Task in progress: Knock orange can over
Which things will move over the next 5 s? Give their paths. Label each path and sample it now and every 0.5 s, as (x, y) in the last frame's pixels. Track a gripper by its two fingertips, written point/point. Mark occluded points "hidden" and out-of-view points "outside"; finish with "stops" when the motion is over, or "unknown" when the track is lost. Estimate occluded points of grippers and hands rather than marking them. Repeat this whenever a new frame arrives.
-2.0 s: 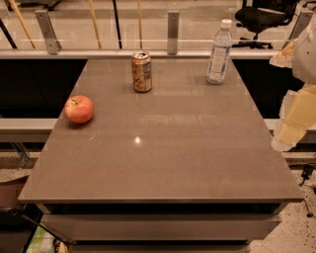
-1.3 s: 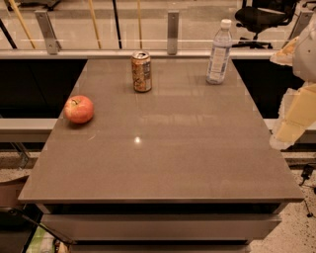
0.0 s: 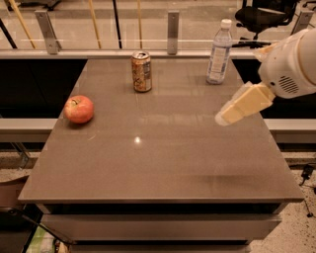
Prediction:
robot gripper: (219, 121)/(255, 53) (198, 117)/(238, 59) (184, 113)/(225, 64) (176, 106)/(216, 60) (171, 100)/(209, 54) (163, 94)/(201, 51) (156, 91)/(195, 52) (150, 89)/(188, 53) (143, 86)/(181, 54) (139, 83)/(174, 51) (134, 81)/(166, 50)

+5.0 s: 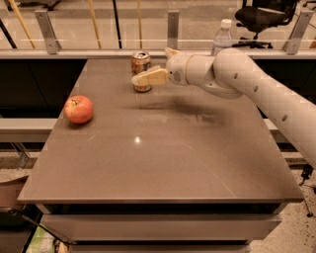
orange can: (142, 72) (142, 72) (140, 73) (139, 73) (138, 73) (139, 74) (144, 75) (149, 74) (158, 71) (166, 67) (169, 71)
robot gripper: (134, 81)/(166, 50) (130, 77)/(155, 52) (129, 71)/(141, 56) (128, 71)/(139, 56) (127, 71)/(138, 56) (128, 71)/(139, 57) (132, 73)/(143, 58) (137, 72)/(148, 57) (145, 68)/(153, 55) (153, 65)/(159, 52) (155, 68)/(160, 56)

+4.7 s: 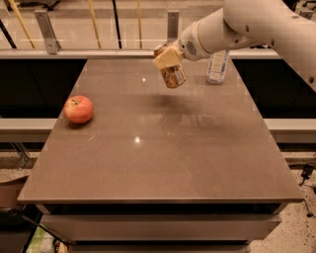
orange can: (169, 66) (169, 73) (169, 80) (169, 85) (170, 88) (169, 90) (165, 92) (160, 93) (159, 93) (160, 92) (161, 90)
robot gripper: (156, 64)/(161, 51) (155, 71)/(160, 59) (154, 78)/(159, 66) (154, 85)/(159, 72) (155, 91)/(161, 78) (155, 94)/(161, 80) (149, 97)/(157, 83) (144, 99)/(153, 85) (142, 100)/(151, 85) (140, 102)/(154, 83) (137, 104)/(157, 80)

